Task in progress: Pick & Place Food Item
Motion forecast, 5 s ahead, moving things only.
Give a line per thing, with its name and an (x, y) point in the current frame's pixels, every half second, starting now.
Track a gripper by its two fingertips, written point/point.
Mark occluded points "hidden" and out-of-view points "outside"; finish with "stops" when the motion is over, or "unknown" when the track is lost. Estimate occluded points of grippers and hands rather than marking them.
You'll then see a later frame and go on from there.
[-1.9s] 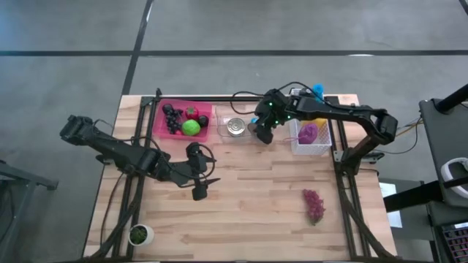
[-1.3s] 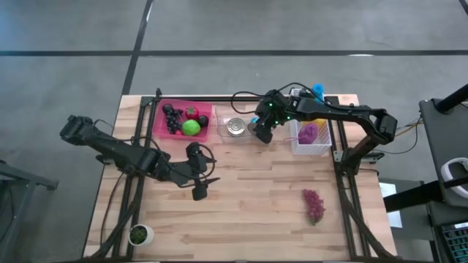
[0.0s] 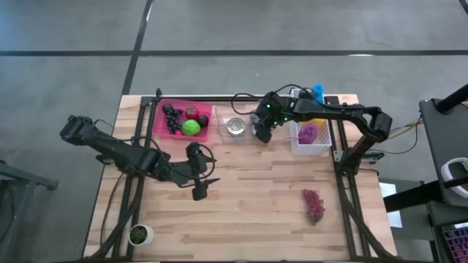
bunch of red grapes: (314, 206) (314, 206) (314, 206) (314, 206) (314, 206) hidden hidden hidden (295, 200) (269, 182) (256, 174)
robot's left gripper: (217, 161)/(220, 178) (217, 161)/(220, 178) (217, 161)/(220, 178) (217, 161)/(220, 178) (217, 161)/(220, 178) (217, 161)/(220, 178) (217, 161)/(220, 178) (217, 161)/(220, 178) (217, 161)/(220, 178) (219, 160)/(220, 179) (234, 159)/(237, 177)
robot's right gripper: (256, 129)/(259, 123) (254, 120)/(257, 114) (261, 142)/(263, 134) (283, 185)/(282, 176) (308, 198)/(309, 190) (316, 203)/(317, 195) (318, 204)/(318, 198) (314, 205)/(314, 205) (303, 201)/(303, 201) (276, 182)/(276, 182) (260, 168)/(260, 168)

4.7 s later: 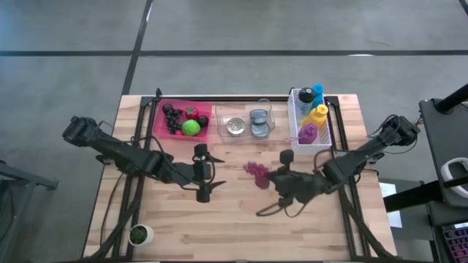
robot's left gripper: (225, 162)/(226, 181) (238, 153)/(241, 170) (244, 156)/(244, 172) (247, 159)/(247, 169) (247, 164)/(247, 164) (247, 162)/(247, 165) (246, 159)/(246, 168) (243, 159)/(242, 169) (241, 163)/(240, 172) (242, 164)/(241, 172) (246, 165)/(245, 172)
robot's right gripper: (265, 175)/(265, 175) (259, 170)/(259, 170) (258, 171)/(258, 171) (257, 171)/(257, 171) (257, 172)/(257, 171) (257, 172)/(257, 172) (257, 172)/(257, 172) (257, 176)/(257, 176) stops

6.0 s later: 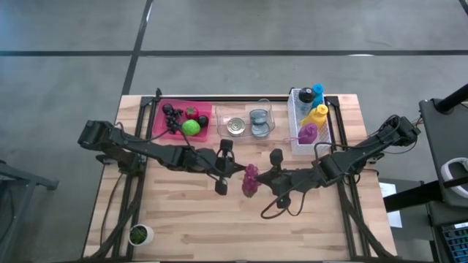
bunch of red grapes: (250, 180) (250, 172) (246, 165) (220, 142) (213, 127) (205, 112) (201, 104) (202, 108) (202, 113) stops
robot's left gripper: (245, 168)/(245, 168) (245, 168)/(245, 168) (241, 159)/(241, 159) (217, 133)/(217, 133) (200, 107)/(200, 107) (192, 101)/(192, 101) (195, 101)/(195, 101) (193, 103)/(194, 104) (190, 101)/(194, 103) (202, 113)/(202, 113) (203, 154)/(203, 154)
robot's right gripper: (255, 178)/(255, 178) (255, 180)/(255, 176) (256, 182)/(254, 172) (256, 183)/(255, 172) (256, 183)/(255, 172) (256, 183)/(255, 172) (256, 183)/(255, 172) (256, 183)/(255, 172) (256, 183)/(255, 172) (262, 176)/(261, 172) (275, 176)/(275, 175)

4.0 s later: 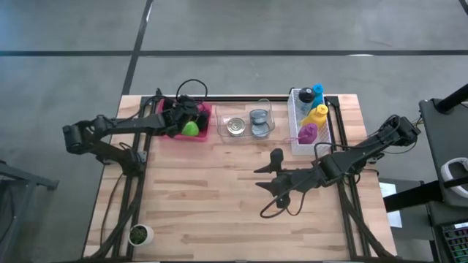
robot's left gripper: (190, 101)/(194, 103) (202, 113)/(202, 113) (203, 154)/(203, 154) (194, 158)/(194, 158) (182, 153)/(182, 153) (179, 152)/(179, 152) (181, 154)/(181, 154) (180, 154)/(180, 155) (182, 157)/(182, 157) stops
robot's right gripper: (256, 183)/(255, 172) (262, 176)/(261, 172) (275, 176)/(275, 175) (288, 176)/(288, 176) (294, 173)/(294, 172) (305, 166)/(304, 166) (315, 160)/(314, 159) (311, 163)/(311, 162) (301, 167)/(301, 166) (298, 169)/(298, 169) (296, 171)/(296, 171)

